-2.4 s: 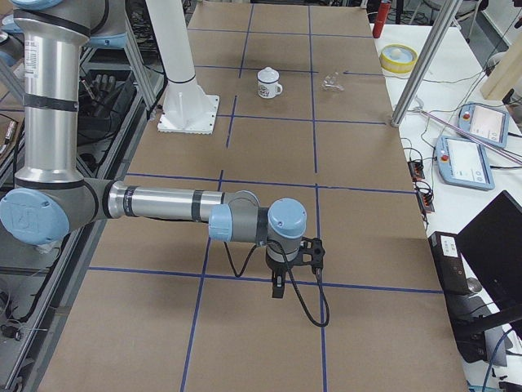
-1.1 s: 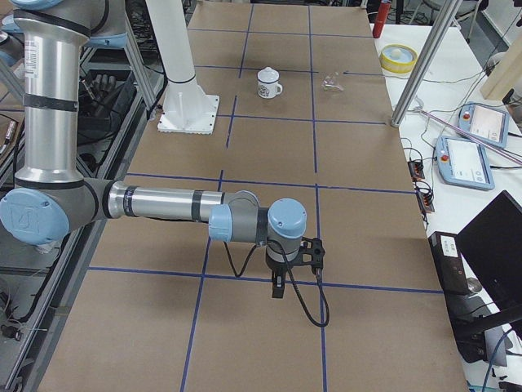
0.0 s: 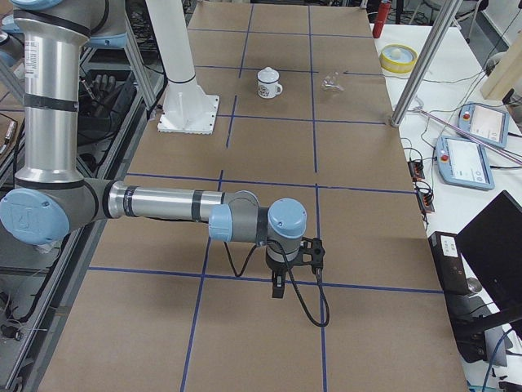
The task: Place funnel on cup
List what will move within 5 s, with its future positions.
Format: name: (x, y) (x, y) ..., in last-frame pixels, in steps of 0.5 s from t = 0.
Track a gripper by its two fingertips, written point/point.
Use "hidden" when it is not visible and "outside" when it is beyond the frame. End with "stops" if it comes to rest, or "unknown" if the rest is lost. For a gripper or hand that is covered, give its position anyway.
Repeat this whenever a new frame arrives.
white cup lid: (268, 74) (268, 74) (268, 74) (268, 74) (268, 74) (268, 74) (268, 74) (268, 74) (269, 69) (270, 64) (277, 54)
right gripper: outside outside outside (277, 55)/(277, 49) (272, 66)/(272, 60) (269, 71)/(269, 66) (270, 72)/(270, 68) (270, 73)/(270, 69) (271, 67)/(271, 64) (272, 61)/(272, 58) (278, 51)/(278, 48)

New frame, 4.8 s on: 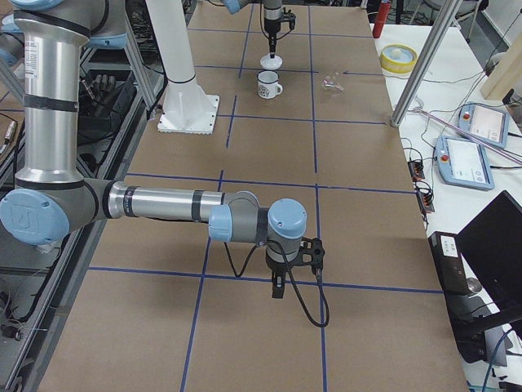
white cup lid: (271, 61) (282, 46) (287, 53) (291, 62) (292, 70) (287, 74) stops
right gripper: (272, 58)/(272, 56) (283, 43)/(283, 41) (288, 50)/(288, 48) (292, 60)/(292, 57) (293, 67)/(293, 64) (288, 71)/(288, 67) (293, 67)/(291, 63) (302, 61)/(297, 54) (310, 64)/(310, 58) (318, 71)/(326, 68) (325, 76)/(338, 75)

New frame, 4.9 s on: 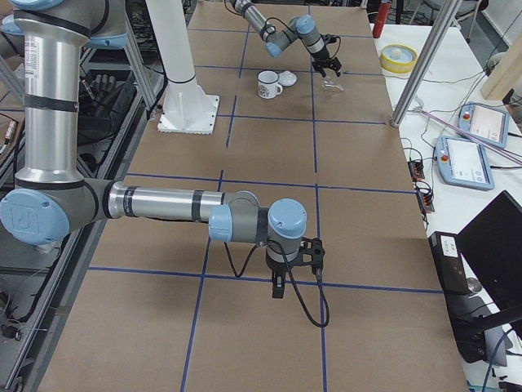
clear funnel: (331, 82) (330, 80) (328, 77) (322, 73) (299, 66) (276, 59) (267, 62) (264, 69) (264, 72) stops
right gripper: (325, 77)/(338, 75) (328, 75)/(337, 73) (331, 73)/(336, 71) (329, 71)/(330, 68) (305, 66)/(307, 63) (282, 60)/(283, 57) (273, 63)/(274, 60) (269, 69)/(271, 65) (271, 71)/(273, 67) (276, 71)/(276, 67) (280, 72)/(280, 67)

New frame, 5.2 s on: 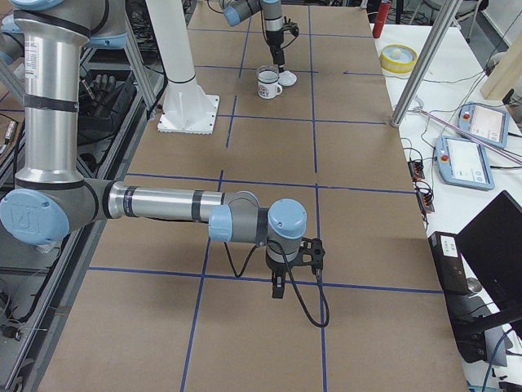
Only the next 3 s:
right gripper: (281, 72)/(281, 67) (298, 45)/(298, 40) (309, 26)/(309, 22) outside outside outside outside

